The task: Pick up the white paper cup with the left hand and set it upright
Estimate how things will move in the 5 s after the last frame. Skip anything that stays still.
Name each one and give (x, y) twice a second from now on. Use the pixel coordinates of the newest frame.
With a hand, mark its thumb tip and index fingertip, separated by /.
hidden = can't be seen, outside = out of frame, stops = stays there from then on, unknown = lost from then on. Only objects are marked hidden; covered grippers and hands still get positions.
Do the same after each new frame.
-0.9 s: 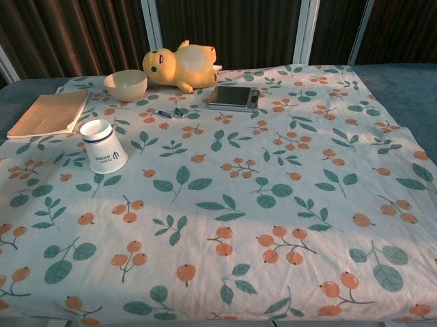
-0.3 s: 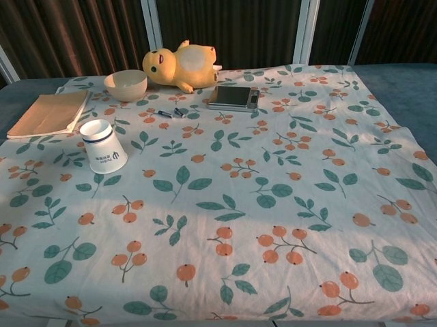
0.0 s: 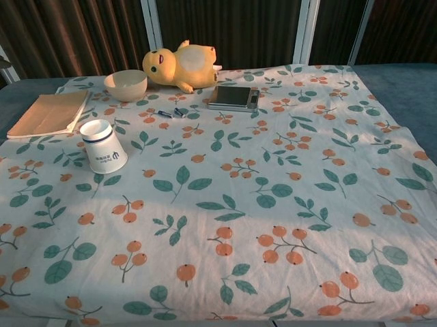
white paper cup: (104, 147) (104, 147) (104, 147) (104, 147) (104, 147) (108, 145) (113, 139) (106, 143) (106, 156) (108, 151) (108, 151)
left robot hand: outside (83, 136)/(128, 93) (83, 146)/(131, 111) (82, 157)/(129, 127) (88, 149)/(130, 126) (94, 144)/(123, 130) (97, 140)/(118, 121) (88, 148)/(105, 126) (83, 168)/(102, 135) (87, 172)/(119, 123) (109, 169)/(139, 124)

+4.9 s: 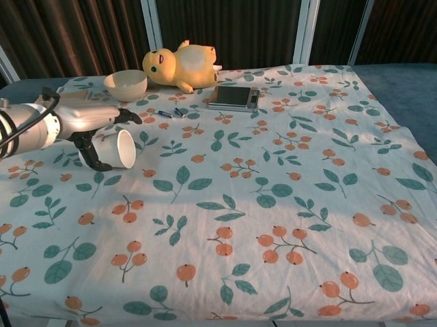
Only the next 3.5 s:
white paper cup: (108, 151) (108, 151) (110, 149) (98, 132) (88, 123) (89, 141) (87, 144) (87, 144)
left robot hand: (111, 168)/(141, 123) (103, 170)/(132, 128) (119, 156)/(134, 140) (102, 132)/(114, 116) (89, 118)/(98, 100) (91, 137)/(94, 113) (78, 133)/(76, 98) (28, 127)/(42, 72)

